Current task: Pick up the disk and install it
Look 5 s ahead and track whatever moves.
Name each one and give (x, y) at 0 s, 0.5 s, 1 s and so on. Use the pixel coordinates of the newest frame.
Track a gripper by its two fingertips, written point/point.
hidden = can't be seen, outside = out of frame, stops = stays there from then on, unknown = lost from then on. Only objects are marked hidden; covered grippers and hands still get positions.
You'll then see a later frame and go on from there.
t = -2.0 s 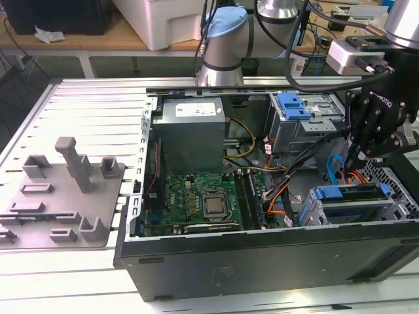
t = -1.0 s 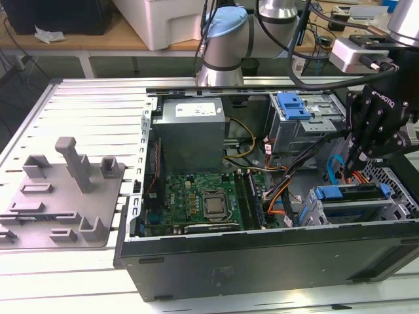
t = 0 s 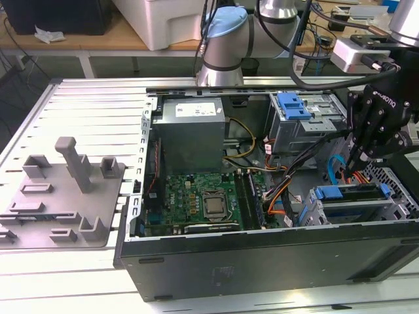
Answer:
gripper: (353, 165)/(355, 168) (358, 166)/(360, 169) (360, 170)/(363, 173) (361, 171)/(363, 174) (361, 172)/(363, 175) (361, 174)/(363, 177) (361, 176)/(363, 179) (360, 176)/(362, 179) stops

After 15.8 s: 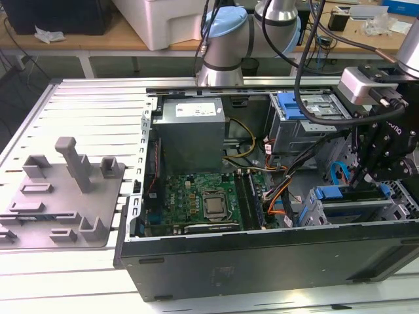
gripper: (357, 184)/(359, 187) (357, 184)/(359, 187) (354, 179)/(363, 192) (355, 177)/(364, 190) (357, 174)/(366, 187) (359, 170)/(369, 183) (361, 166)/(371, 179) (359, 164)/(369, 177) (352, 169)/(356, 174) (348, 172)/(348, 172) (348, 172)/(349, 173)

